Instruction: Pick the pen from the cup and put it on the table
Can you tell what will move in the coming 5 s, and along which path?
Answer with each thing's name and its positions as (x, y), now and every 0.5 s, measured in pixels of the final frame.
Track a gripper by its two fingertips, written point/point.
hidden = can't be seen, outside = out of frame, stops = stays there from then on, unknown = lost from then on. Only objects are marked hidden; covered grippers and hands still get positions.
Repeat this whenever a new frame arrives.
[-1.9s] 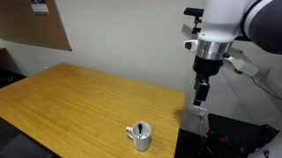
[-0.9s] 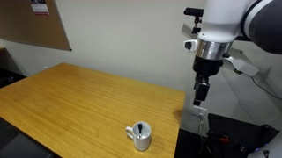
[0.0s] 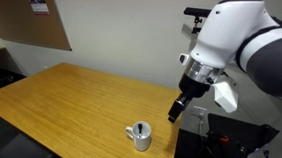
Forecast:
gripper: (181, 107)/(171, 120) (176, 108)/(160, 119) (176, 104)/(158, 112) (176, 104)/(158, 113) (178, 109)/(158, 112) (176, 116)/(156, 120) (165, 119)/(146, 124) (157, 122)/(138, 125) (151, 125)/(134, 128) (150, 126)/(137, 128) (148, 127)/(139, 128)

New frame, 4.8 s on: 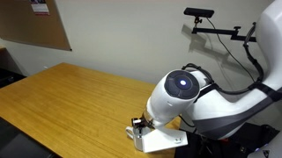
gripper: (149, 126)/(139, 128) (148, 127)/(138, 129) (146, 126)/(139, 127) (145, 125)/(137, 127) (145, 128)/(136, 131) (146, 128)/(137, 131) (146, 128)/(137, 130) (145, 128)/(136, 131) (143, 129)/(136, 131) (144, 128)/(136, 131) (144, 126)/(137, 129)

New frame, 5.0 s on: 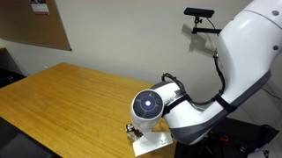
white marker pen with black cap: hidden hidden hidden hidden hidden (150, 114) (154, 107) (157, 102) (155, 102) (155, 106) (158, 115)
gripper: (144, 126)/(137, 129) (142, 127)/(138, 129) (142, 128)/(139, 129) (145, 123)/(141, 124) (147, 113)/(143, 114) (157, 100)/(153, 99) (166, 94)/(162, 93) (165, 94)/(162, 92) (163, 94)/(160, 92) (161, 96)/(159, 94) (163, 101)/(154, 93)

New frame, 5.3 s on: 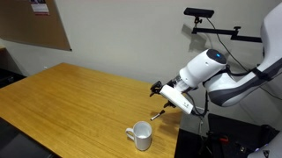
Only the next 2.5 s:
gripper: (164, 105)/(151, 95) (162, 110)/(148, 101) (163, 107)/(147, 101) (164, 102)/(148, 101) (174, 95)/(159, 100) (178, 89)/(164, 96)

